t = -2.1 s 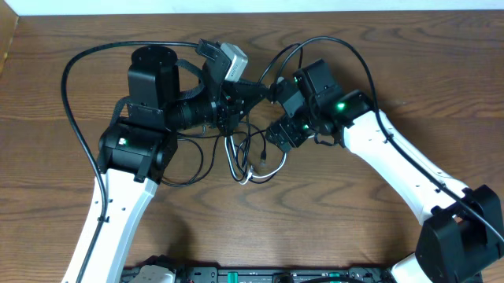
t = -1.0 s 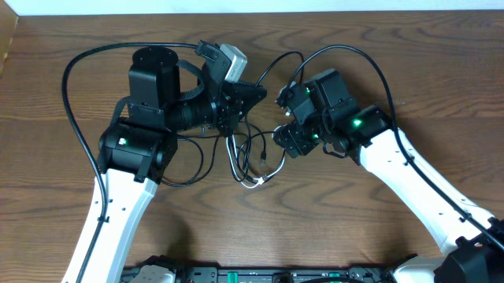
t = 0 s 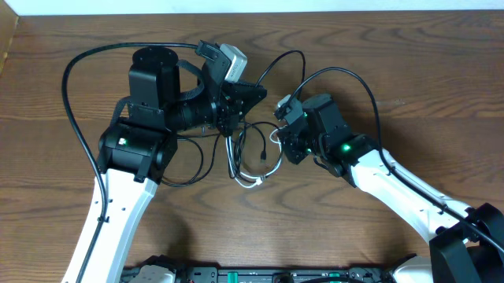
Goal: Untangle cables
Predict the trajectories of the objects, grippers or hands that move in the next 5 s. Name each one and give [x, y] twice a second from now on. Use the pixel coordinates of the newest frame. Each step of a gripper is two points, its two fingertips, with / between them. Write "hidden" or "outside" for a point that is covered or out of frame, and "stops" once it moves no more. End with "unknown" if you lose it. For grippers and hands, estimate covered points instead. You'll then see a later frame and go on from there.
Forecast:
white cable: [254, 160] [264, 154] [286, 149] [307, 160] [313, 163] [323, 163] [337, 164] stops
long black cable: [265, 122] [273, 120] [299, 124] [328, 126] [341, 123] [348, 120] [356, 118] [350, 119] stops
coiled black cable: [206, 156] [207, 156] [217, 158] [240, 164] [250, 166] [263, 170] [280, 175] stops
robot's left gripper: [264, 90]/[265, 91] [255, 91]/[256, 92] [247, 96]/[250, 97] [234, 92]/[241, 96] [226, 96]/[234, 100] [240, 111]/[250, 118] [288, 138]/[296, 153] [330, 159]/[332, 178] [333, 145]/[341, 163] [336, 152]/[347, 169] [338, 161]/[348, 177]
robot's right gripper: [279, 134]/[279, 134] [305, 125]/[305, 125] [358, 124]/[358, 124] [398, 122]/[398, 122] [413, 124]/[413, 124] [448, 113]/[448, 113] [417, 105]/[417, 105] [403, 105]/[403, 105] stops

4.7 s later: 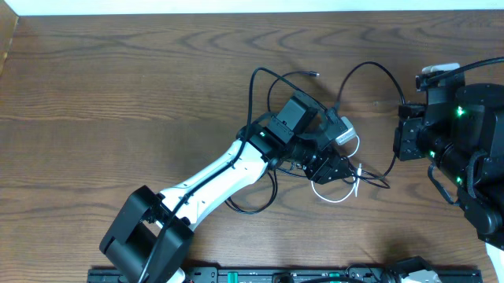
white cable: [338, 166] [337, 166] [337, 167] [281, 143] [257, 140] [255, 137] [247, 140] [239, 146] [235, 151] [234, 152] [234, 156]
long black cable: [349, 123] [349, 121] [350, 120] [319, 121] [303, 124] [304, 128] [312, 134] [313, 138] [311, 138] [309, 139] [308, 141]
coiled black cable: [281, 176] [280, 176] [280, 175] [263, 169] [259, 166] [258, 160] [258, 162] [258, 168] [259, 171] stops
robot's left gripper: [342, 158]/[352, 175] [337, 162]/[346, 174] [340, 166]/[341, 167] [263, 110]/[264, 111] [255, 109]/[256, 110] [254, 88]/[255, 90] [233, 97]/[235, 99] [223, 105]/[225, 107] [225, 104]/[227, 106] stops
robot's right gripper: [401, 109]/[401, 109] [401, 108]/[401, 108] [402, 111]/[402, 111] [416, 113]/[432, 114] [369, 117]/[403, 115] [315, 139]/[338, 131] [276, 152]/[294, 139] [260, 157]/[276, 144] [246, 167]/[260, 151] [245, 172]/[255, 161] [247, 165]/[247, 165]

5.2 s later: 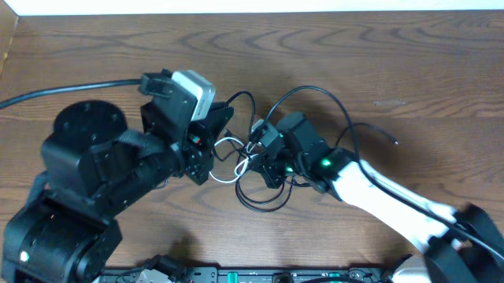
white cable: [235, 158] [283, 146] [301, 141] [299, 143] [297, 144] [295, 145] [288, 145] [282, 146] [277, 145] [267, 138] [258, 146]
long black cable: [307, 141] [295, 179] [303, 189] [308, 190] [313, 191] [316, 192] [314, 191] [313, 190] [313, 187] [306, 169] [298, 171]
coiled black cable: [259, 175] [267, 172] [287, 157] [289, 159] [291, 160] [293, 162] [295, 164] [296, 167] [298, 167] [280, 161] [276, 158]
robot's left gripper: [231, 106]/[233, 107] [238, 93]/[255, 106] [249, 104]/[266, 119] [248, 132]/[265, 146] [281, 155]/[294, 174] [290, 135]/[303, 153] [292, 136]/[293, 138] [282, 128]/[283, 129] [274, 120]/[276, 121] [272, 92]/[274, 93] [264, 91]/[266, 92]
robot's right gripper: [250, 165]/[250, 165] [294, 155]/[294, 155] [313, 154]/[313, 154] [317, 150]/[317, 150] [314, 151]/[314, 151] [314, 158]/[314, 158] [316, 160]/[316, 160] [323, 160]/[343, 146] [333, 147]/[375, 135] [302, 126]/[338, 116] [294, 134]/[327, 119]

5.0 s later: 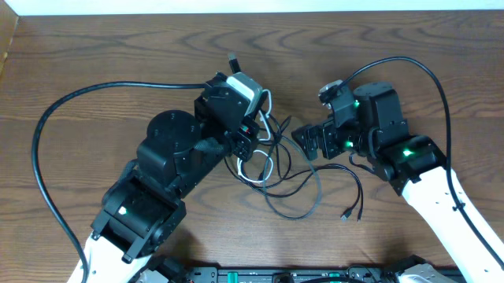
white cable: [258, 146] [257, 145] [261, 139] [264, 132] [238, 101] [200, 119] [195, 121] [190, 122] [198, 125] [228, 134] [252, 142]
long black cable: [298, 171] [295, 169] [296, 167] [296, 166] [311, 122] [335, 130] [341, 129] [348, 128] [341, 128] [329, 144] [333, 152]
coiled black cable: [276, 158] [276, 157] [275, 157] [274, 157] [285, 140] [248, 141] [232, 146] [216, 151] [214, 154] [231, 161] [251, 167]
robot's left gripper: [264, 91]/[266, 92] [271, 87]/[272, 88] [274, 79]/[275, 80] [272, 75]/[274, 76] [184, 54]/[187, 54] [109, 67]/[111, 67] [76, 68]/[78, 68] [85, 66]/[86, 66] [136, 64]/[137, 64] [209, 72]/[211, 73] [247, 84]/[249, 85]
robot's right gripper: [294, 134]/[327, 119] [297, 134]/[327, 119] [292, 153]/[312, 140] [301, 150]/[301, 150] [394, 133]/[394, 133] [470, 143]/[470, 143] outside outside [482, 118]/[482, 118] [461, 110]/[484, 131] [383, 105]/[407, 106]

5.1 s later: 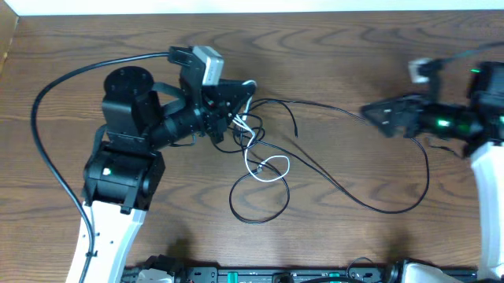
white cable: [257, 144] [264, 150] [266, 150] [266, 148] [266, 147] [266, 148] [273, 134] [280, 120] [287, 106] [305, 112] [323, 118]
long black cable: [335, 153] [338, 154] [339, 154] [339, 154] [339, 154] [339, 155] [362, 162] [386, 170] [409, 178] [406, 176] [402, 175]
coiled black cable: [255, 167] [257, 169] [257, 170] [257, 170] [257, 170] [257, 170] [291, 159] [325, 148] [358, 138] [345, 136] [332, 135]
robot's left gripper: [254, 86]/[255, 87] [276, 99]/[277, 100] [275, 96]/[276, 97] [273, 91]/[274, 93] [272, 90]/[273, 91] [269, 88]/[270, 90] [243, 87]/[244, 88] [160, 72]/[162, 72] [143, 73]/[145, 72] [189, 81]/[205, 84] [260, 102]/[273, 110]
robot's right gripper: [360, 110]/[382, 103] [296, 124]/[311, 112] [266, 131]/[280, 118] [268, 124]/[268, 124] [257, 134]/[270, 117] [261, 123]/[261, 122] [295, 109]/[295, 109] [425, 103]/[425, 103] [488, 119]/[488, 119] [434, 104]/[434, 104] [397, 100]/[397, 100]

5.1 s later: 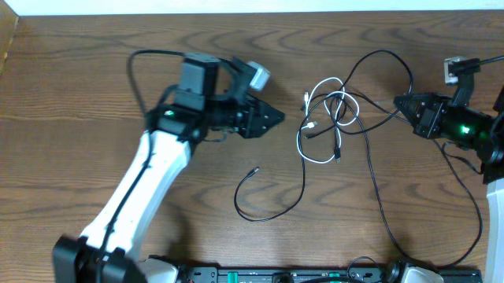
white cable: [326, 119] [328, 119] [326, 123] [325, 127] [322, 129] [319, 132] [316, 131] [308, 130] [298, 137] [290, 142] [286, 142]
long black cable: [402, 175] [402, 175] [402, 176] [403, 178] [401, 178] [399, 178] [397, 177] [390, 177] [376, 177] [367, 178] [365, 179]
coiled black cable: [329, 135] [329, 138] [328, 145] [327, 150] [327, 152] [327, 153] [329, 154] [326, 156] [307, 155] [295, 157] [293, 161]
robot's left gripper: [272, 109]/[284, 117] [296, 120]/[307, 128] [297, 103]/[309, 112] [305, 107]/[316, 116] [324, 119]/[325, 120] [312, 112]/[313, 112] [301, 98]/[302, 99] [283, 91]/[284, 92] [277, 88]/[278, 89] [273, 88]/[274, 89] [270, 86]/[271, 87]
robot's right gripper: [396, 100]/[396, 100] [394, 104]/[394, 104] [389, 119]/[389, 119] [386, 129]/[386, 129] [385, 131]/[385, 131] [388, 134]/[388, 134] [401, 137]/[401, 137] [406, 131]/[422, 133] [371, 130]/[405, 129] [332, 129]/[368, 121] [310, 136]/[331, 131]

